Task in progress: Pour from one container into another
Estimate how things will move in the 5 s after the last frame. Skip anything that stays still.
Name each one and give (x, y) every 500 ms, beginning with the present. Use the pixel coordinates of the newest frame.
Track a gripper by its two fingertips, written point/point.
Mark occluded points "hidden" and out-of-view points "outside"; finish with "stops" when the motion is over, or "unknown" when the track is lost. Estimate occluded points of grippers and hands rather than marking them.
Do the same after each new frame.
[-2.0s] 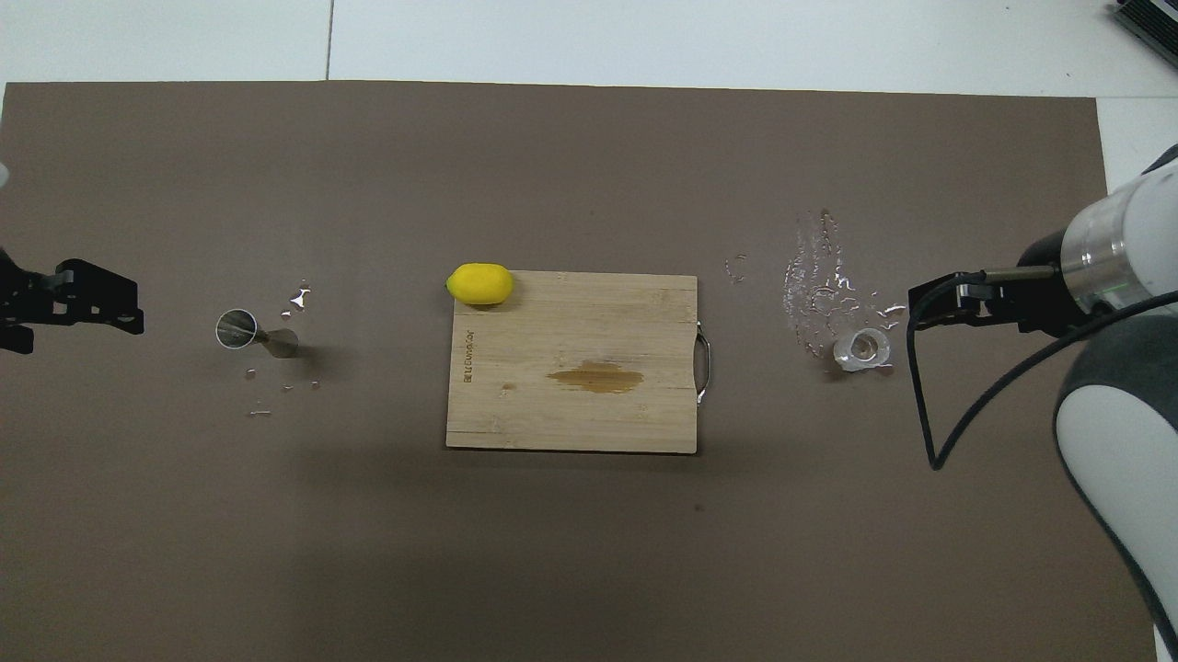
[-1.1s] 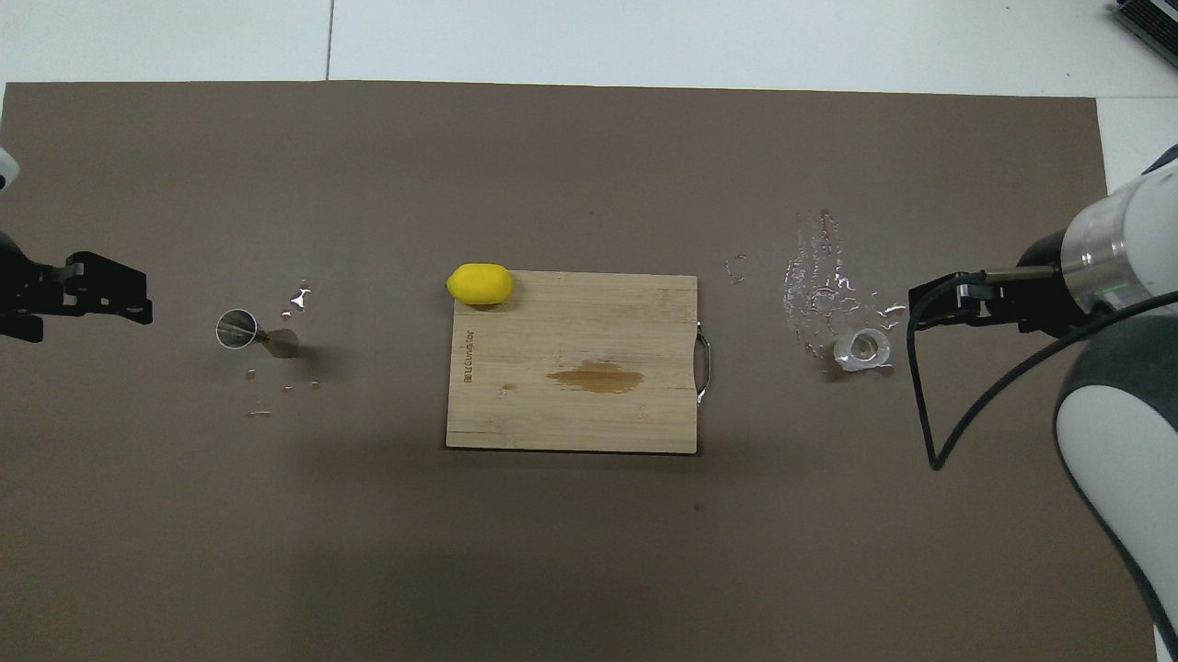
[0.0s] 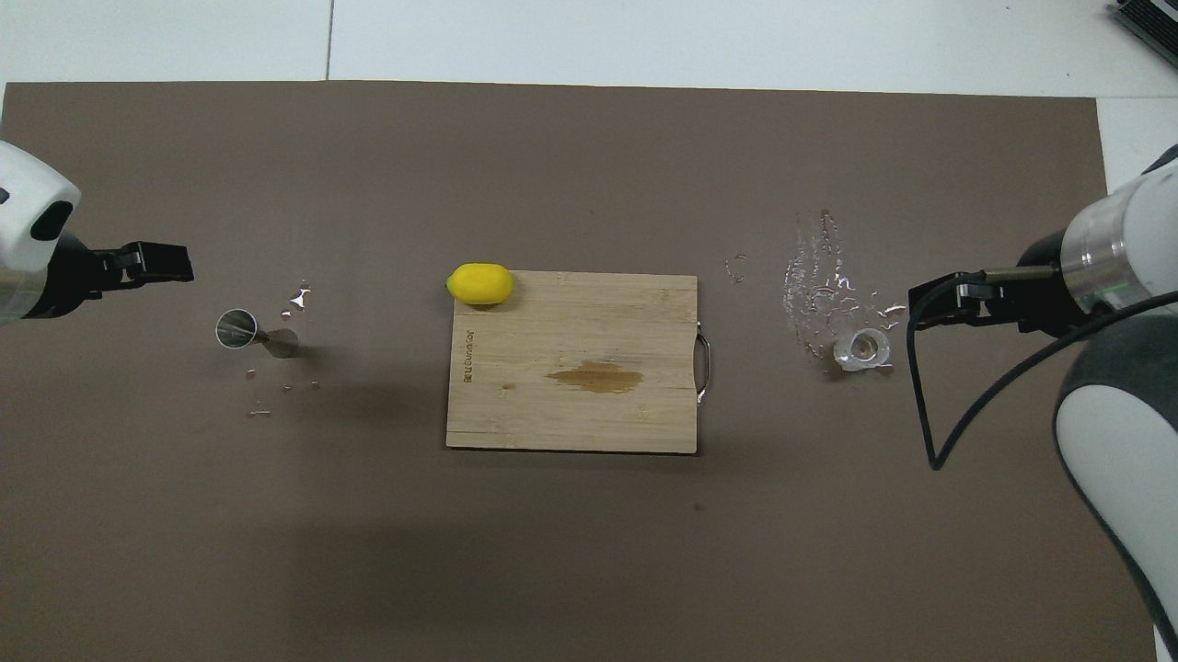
robot's left gripper: (181, 268)/(95, 285) (252, 305)/(164, 312) (300, 330)/(212, 330) (248, 325)/(178, 316) (211, 322)/(171, 295) (204, 315)/(188, 265) (207, 353)/(208, 285) (210, 362)/(203, 295) (231, 376)/(221, 309) (244, 375)/(236, 308) (250, 365)/(242, 310)

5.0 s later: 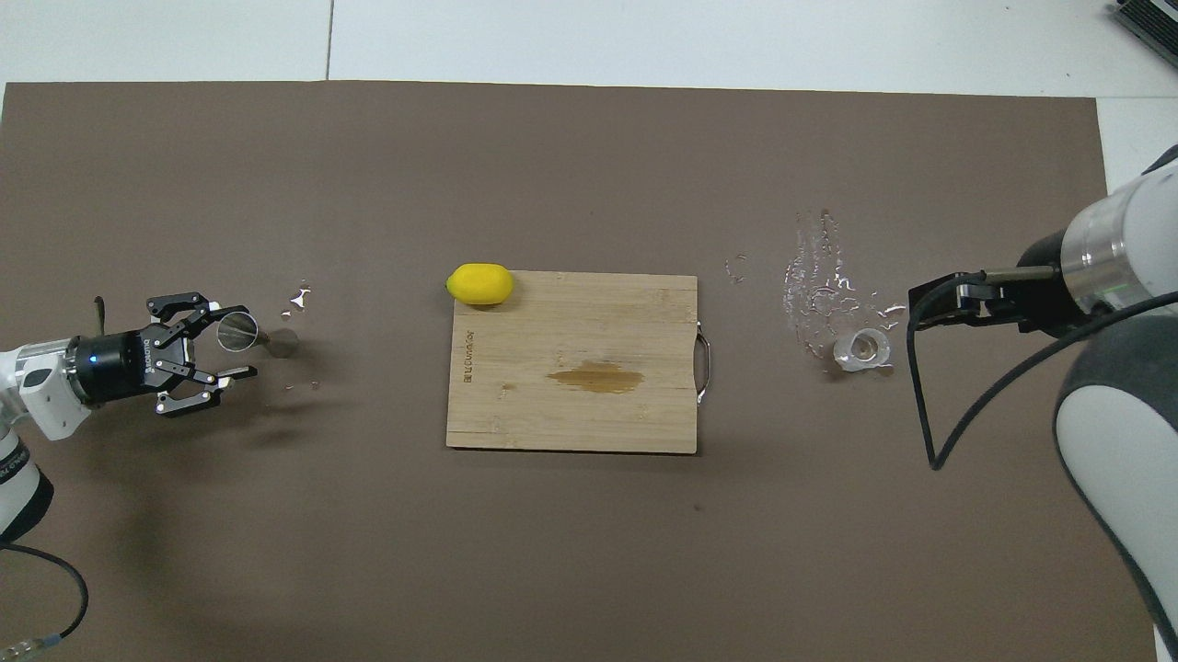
steel jigger: (256, 335) (255, 333) (268, 333) (313, 337) (366, 345) (437, 356) (515, 354) (617, 357) (618, 359) (616, 357) (611, 348)
robot's left gripper: (250, 366)/(243, 310) (249, 345)/(242, 307) (246, 339)/(239, 303) (289, 342)/(287, 306) (354, 357)/(357, 320) (442, 360)/(444, 323) (576, 359)/(570, 323) (632, 368)/(620, 330) (635, 369)/(621, 331) (632, 367)/(615, 325) (592, 357)/(562, 294)

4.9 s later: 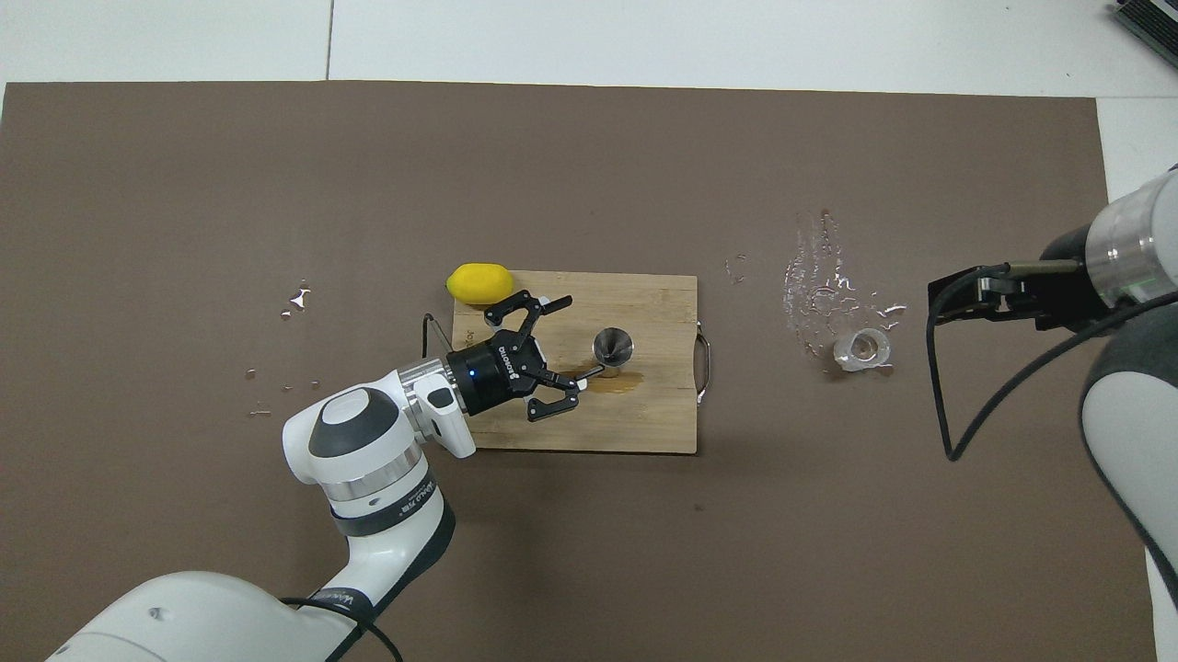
small clear glass: (861, 349) (861, 349) (861, 349) (861, 349) (861, 349) (861, 349) (861, 349) (861, 349) (858, 342) (811, 325) (730, 308)
robot's left gripper: (601, 361)/(571, 298) (537, 348)/(510, 283) (433, 364)/(417, 294) (263, 391)/(266, 314) (91, 371)/(104, 287) (63, 368)/(50, 290) (137, 382)/(65, 343) (153, 377)/(55, 358) (131, 378)/(31, 363) (97, 346)/outside (119, 330)/(26, 333)
robot's right gripper: (1037, 317)/(937, 313) (1030, 327)/(934, 304) (985, 346)/(913, 294) (954, 364)/(906, 304) (939, 364)/(902, 304) (913, 372)/(885, 312) (891, 373)/(870, 312) (869, 374)/(856, 323) (861, 361)/(856, 328) (818, 343)/(813, 307) (738, 328)/(735, 290)

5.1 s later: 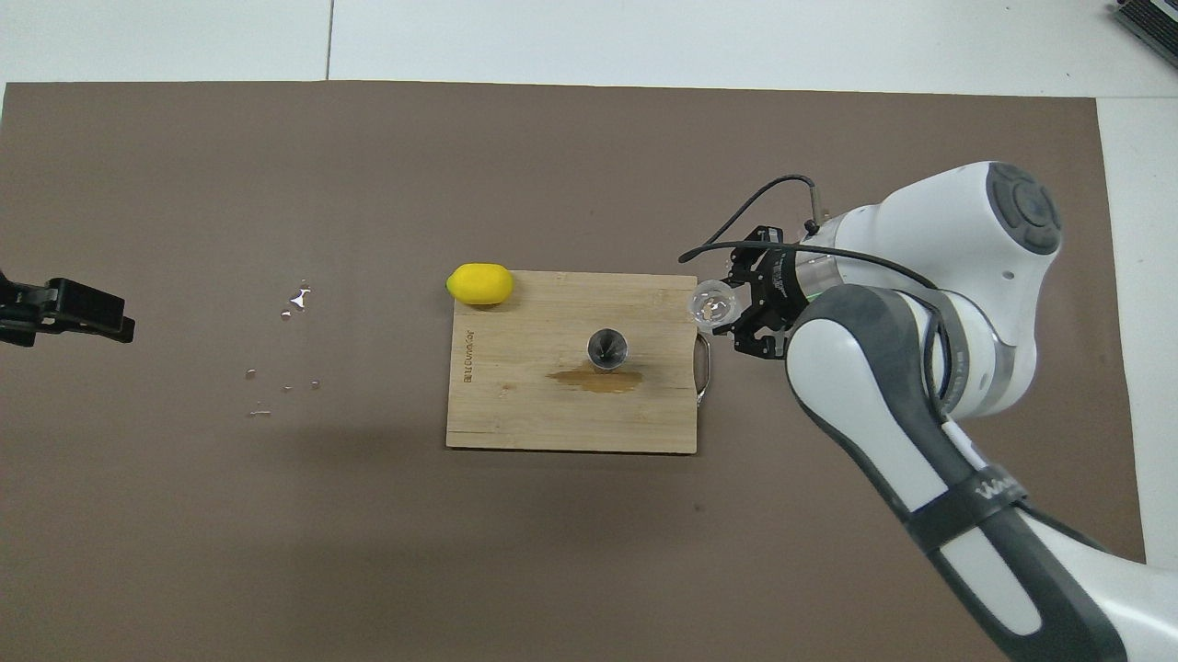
small clear glass: (712, 305) (658, 310) (636, 325) (630, 336) hidden hidden (645, 333) (724, 319) (788, 321) (840, 338) (887, 357)
robot's right gripper: (722, 328)/(720, 290) (675, 327)/(671, 288) (660, 338)/(650, 300) (664, 345)/(650, 307) (668, 344)/(651, 308) (669, 349)/(653, 312) (670, 345)/(660, 306) (730, 333)/(723, 296) (832, 341)/(823, 307) (877, 366)/(869, 333) (900, 378)/(889, 323)

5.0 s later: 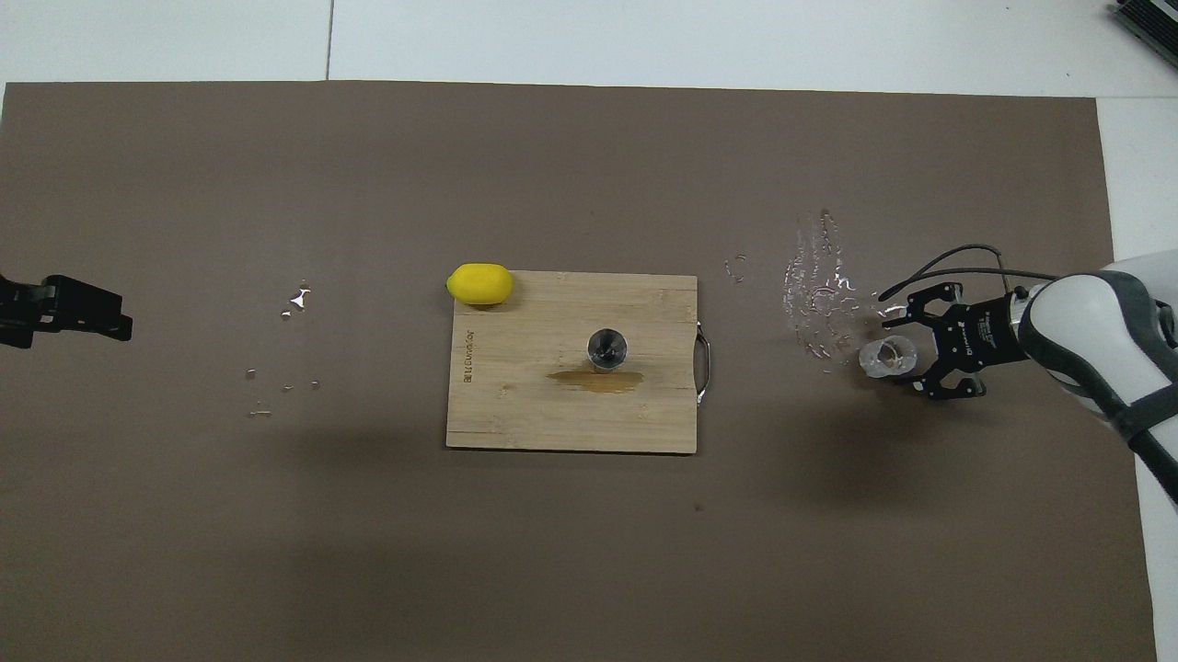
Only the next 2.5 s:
robot's right gripper: (897, 377)/(887, 327) (935, 366)/(920, 297) (905, 369)/(851, 317) (986, 327)/(899, 305) (1040, 324)/(941, 313) (1048, 329)/(947, 328)

